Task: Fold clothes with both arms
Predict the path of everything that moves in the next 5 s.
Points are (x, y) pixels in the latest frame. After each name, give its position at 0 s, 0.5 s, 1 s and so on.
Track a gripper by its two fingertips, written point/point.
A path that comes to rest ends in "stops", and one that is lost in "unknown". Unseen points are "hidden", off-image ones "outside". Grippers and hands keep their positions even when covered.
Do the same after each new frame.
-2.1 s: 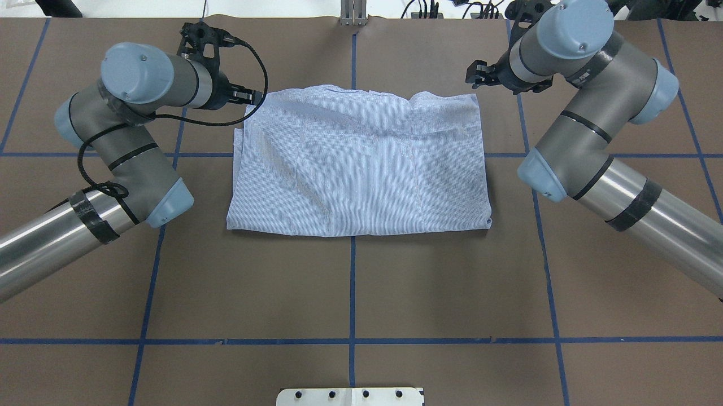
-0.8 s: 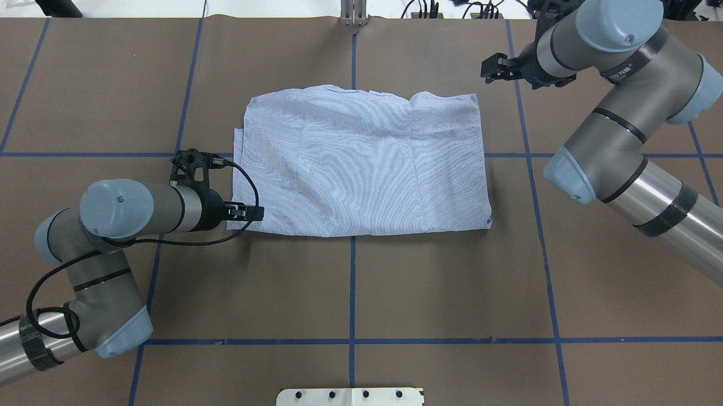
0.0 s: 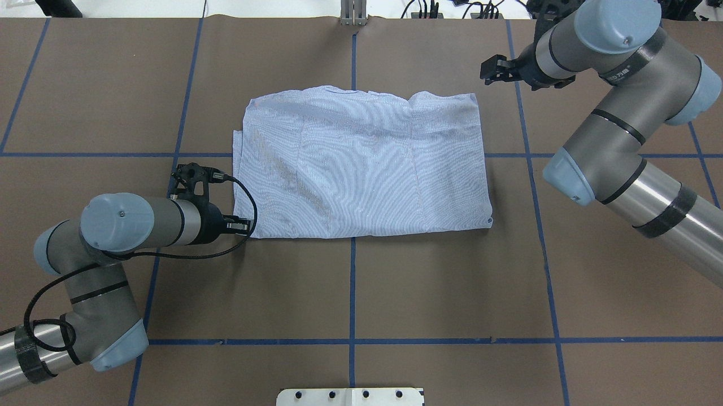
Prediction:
light blue striped shirt: (360, 164) (347, 171) (316, 165) (286, 144) (284, 140) stops
robot's left gripper: (238, 221)/(255, 224) (228, 227)/(229, 227) (179, 152)/(180, 152) (188, 63)/(189, 63) (201, 38)/(216, 42) (175, 45)/(211, 56) (166, 53)/(202, 64) stops
robot's right gripper: (487, 80)/(530, 86) (485, 83)/(528, 88) (479, 88)/(522, 93) (466, 93)/(508, 99) (429, 108)/(472, 119) (373, 155)/(412, 176) (355, 202)/(385, 228) (350, 207)/(375, 230) (345, 204)/(369, 226) (344, 202)/(364, 220) (345, 202)/(365, 220)

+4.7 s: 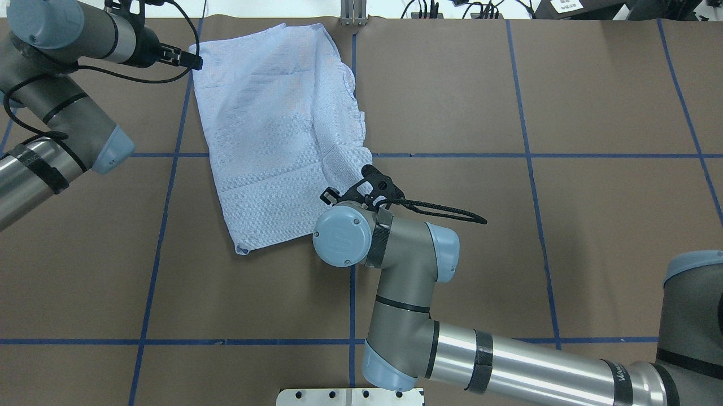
light blue striped shirt: (284, 136) (284, 136) (284, 136) (284, 136) (284, 136) (284, 137) (285, 138) (285, 139) (286, 140) (287, 140) (324, 191)
robot's left gripper: (165, 53)/(201, 65) (164, 55)/(200, 66) (164, 56)/(200, 67) (165, 55)/(201, 66) (162, 78)/(198, 83) (163, 168)/(198, 162) (209, 236)/(238, 219) (237, 248)/(260, 232) (247, 246)/(266, 233) (263, 238)/(264, 238) (287, 266)/(287, 265)
robot's right gripper: (344, 202)/(365, 220) (344, 202)/(365, 220) (343, 204)/(355, 215) (344, 208)/(346, 209) (340, 206)/(341, 207) (341, 205)/(342, 206) (348, 203)/(349, 205) (351, 203)/(352, 204) (351, 203)/(352, 204) (360, 210)/(362, 211) (380, 267)/(381, 268)

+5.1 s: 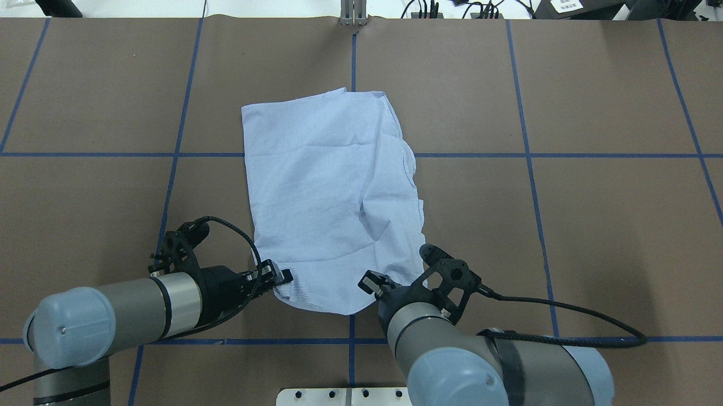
light blue striped shirt: (332, 202) (342, 231) (342, 216) (339, 200) (334, 184) (326, 168) (324, 162) stops
robot's left gripper: (290, 275)/(290, 275) (280, 304)/(281, 304) (282, 262)/(283, 262) (277, 174)/(277, 174) (269, 140)/(269, 140) (260, 125)/(261, 125) (235, 106)/(260, 104) (175, 93)/(215, 101) (42, 85)/(84, 108) outside outside
robot's right gripper: (384, 280)/(385, 281) (407, 313)/(408, 314) (397, 257)/(399, 258) (388, 187)/(390, 188) (361, 138)/(363, 139) (360, 123)/(362, 124) (355, 102)/(375, 112) (410, 77)/(454, 89) (585, 97)/(635, 96) outside outside

